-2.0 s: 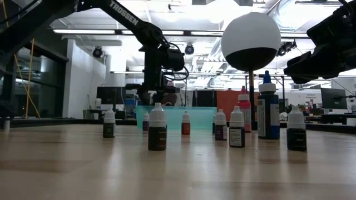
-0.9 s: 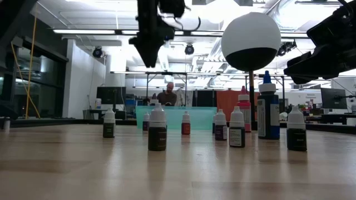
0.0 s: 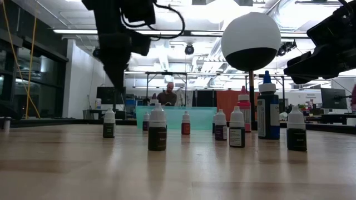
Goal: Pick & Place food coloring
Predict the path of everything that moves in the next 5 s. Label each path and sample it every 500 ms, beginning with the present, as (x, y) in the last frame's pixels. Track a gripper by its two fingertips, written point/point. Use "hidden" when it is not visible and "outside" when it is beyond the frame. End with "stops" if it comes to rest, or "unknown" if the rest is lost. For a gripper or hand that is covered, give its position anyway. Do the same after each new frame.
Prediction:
small purple food coloring bottle: (146, 122) (146, 122) (146, 122) (146, 122) (146, 122) (146, 122) (153, 106) (160, 91) (159, 95) hidden hidden
robot's left gripper: (123, 95)/(123, 94) (140, 94)/(143, 94) (145, 109)/(149, 109) (145, 117)/(150, 118) (145, 118)/(149, 119) (146, 118)/(148, 119) (149, 107)/(150, 107) (163, 75)/(164, 75) (156, 88)/(157, 88) (150, 105)/(151, 105) (149, 111)/(151, 112)

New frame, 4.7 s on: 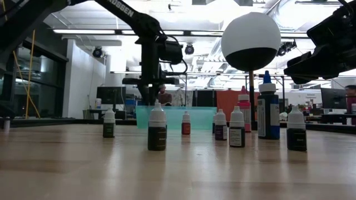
robot's left gripper: (149, 108)/(151, 108) (149, 114)/(150, 114) (149, 114)/(153, 114) (147, 114)/(151, 115) (148, 114)/(152, 115) (148, 109)/(157, 110) (154, 69)/(162, 69) (147, 52)/(151, 51) (139, 74)/(140, 71) (139, 98)/(140, 97) (150, 106)/(153, 106)

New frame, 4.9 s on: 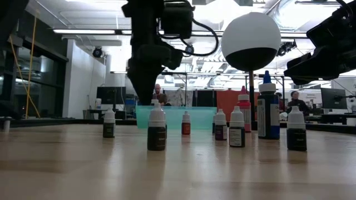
small teal food coloring bottle: hidden hidden hidden hidden hidden (163, 82) (164, 96) (164, 107) hidden hidden hidden
robot's left gripper: (145, 106)/(148, 105) (154, 112)/(158, 112) (151, 119)/(155, 120) (152, 119)/(154, 120) (155, 107)/(155, 106) (159, 77)/(161, 77) (159, 86)/(160, 86) (163, 104)/(165, 104) (160, 109)/(162, 109) (159, 113)/(160, 114) (157, 113)/(159, 114)

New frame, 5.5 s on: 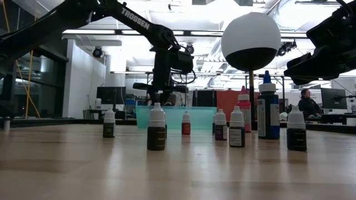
robot's left gripper: (157, 114)/(159, 114) (158, 115)/(160, 115) (158, 117)/(161, 117) (159, 113)/(167, 114) (164, 86)/(170, 86) (140, 56)/(145, 54) (103, 64)/(108, 59) (71, 78)/(68, 74) (79, 92)/(72, 91) (94, 105)/(82, 103) (117, 108)/(100, 106)

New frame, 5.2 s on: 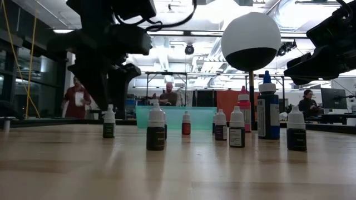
small dark green food coloring bottle: (109, 123) (109, 123) (109, 123) (109, 122) (109, 121) (116, 109) (148, 65) (157, 68) (159, 89) (161, 109) hidden
robot's left gripper: (122, 112)/(105, 112) (118, 118)/(103, 118) (116, 118)/(108, 118) (117, 122)/(109, 122) (114, 123)/(107, 123) (119, 110)/(117, 109) (152, 58)/(154, 57) (157, 69)/(159, 69) (173, 90)/(175, 89) (161, 107)/(163, 107) (157, 115)/(159, 115)

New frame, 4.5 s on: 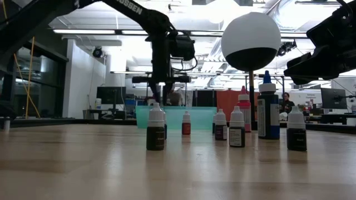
robot's left gripper: (161, 107)/(163, 107) (157, 115)/(159, 115) (158, 115)/(161, 115) (158, 116)/(161, 116) (155, 120)/(162, 121) (157, 114)/(164, 114) (160, 94)/(167, 93) (167, 53)/(170, 48) (133, 23)/(128, 13) (117, 36)/(112, 27) (140, 58)/(135, 47)

